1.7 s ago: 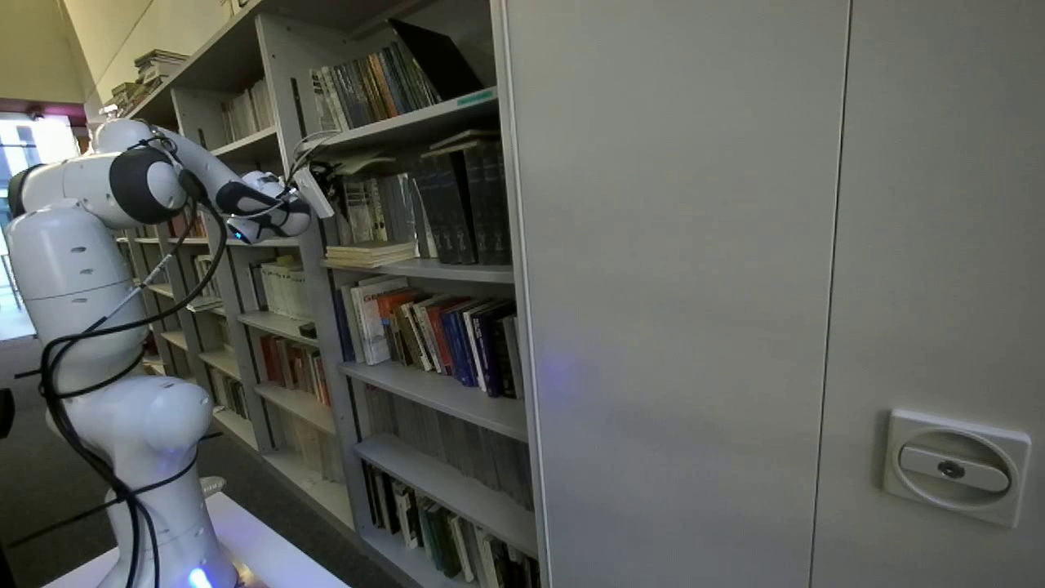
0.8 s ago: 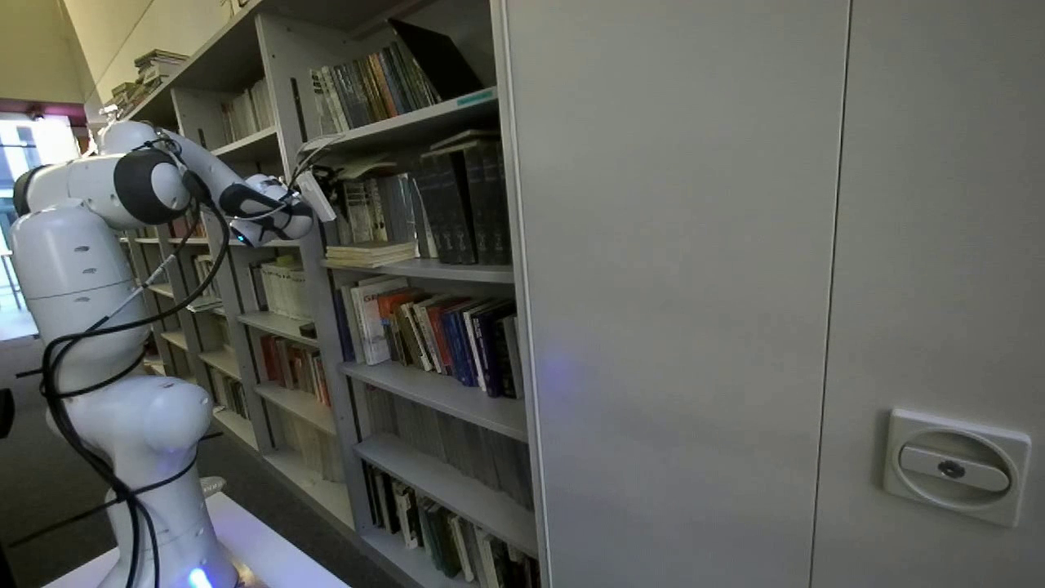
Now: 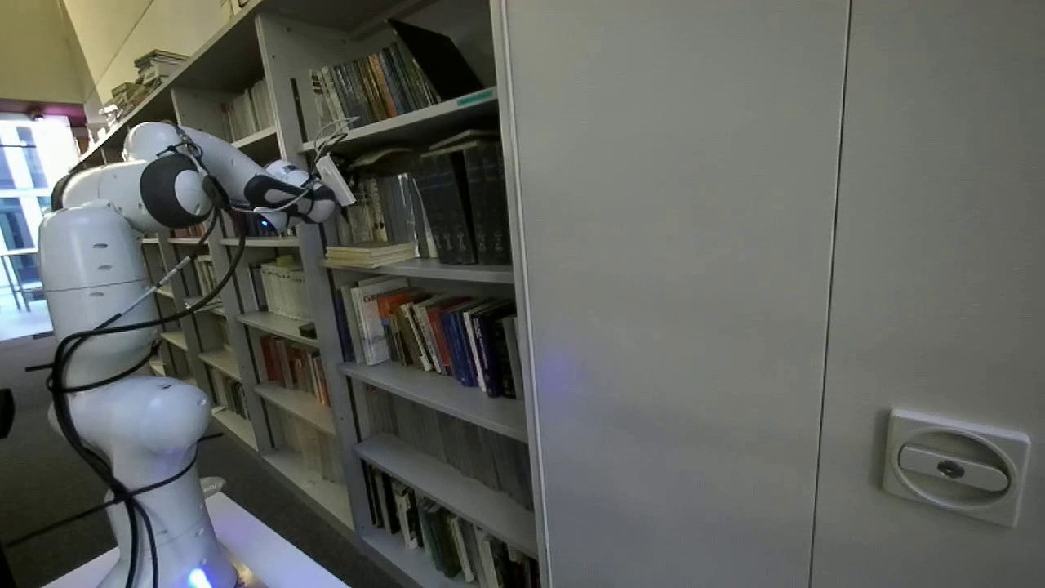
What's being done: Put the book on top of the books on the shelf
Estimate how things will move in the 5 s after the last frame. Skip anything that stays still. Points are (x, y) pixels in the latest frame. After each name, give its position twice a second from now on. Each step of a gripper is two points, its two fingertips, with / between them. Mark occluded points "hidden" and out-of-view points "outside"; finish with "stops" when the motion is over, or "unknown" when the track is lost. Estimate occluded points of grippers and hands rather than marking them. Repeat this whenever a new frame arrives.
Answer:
gripper: (361, 157)/(363, 160) (370, 161)/(372, 164) (376, 162)/(378, 165) (381, 166)/(382, 169) (384, 166)/(386, 170) (386, 167)/(387, 170) (387, 168)/(388, 171) (390, 168)/(391, 171) (394, 167)/(395, 171) (389, 153)/(393, 172) (388, 162)/(390, 172)

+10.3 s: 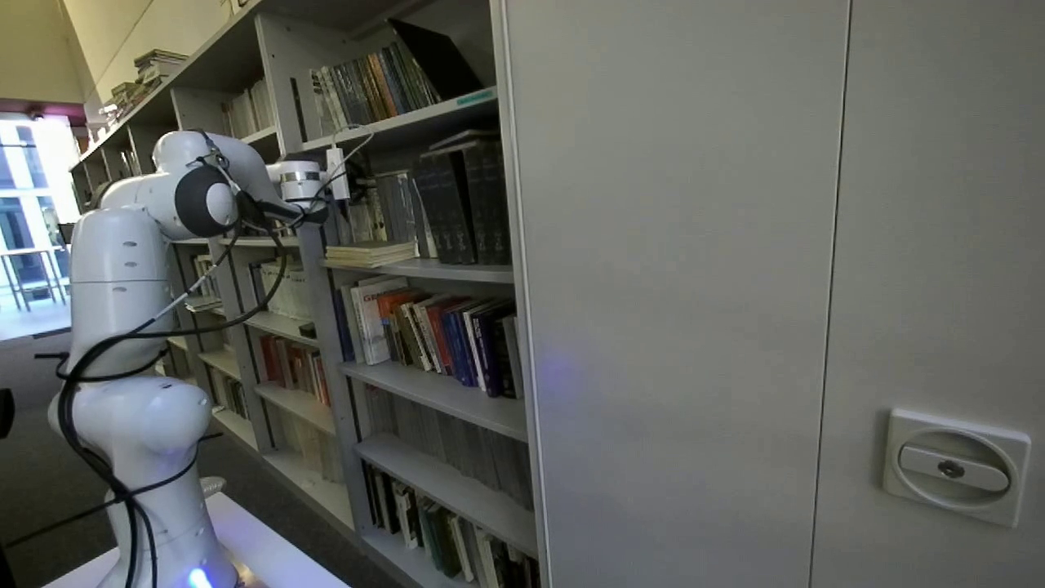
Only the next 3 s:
gripper: (375, 177)/(376, 184) (353, 204)/(353, 204) (320, 203)/(320, 203) (274, 229)/(274, 229) (240, 250)/(240, 250) (248, 251)/(237, 254) (251, 250)/(221, 257)

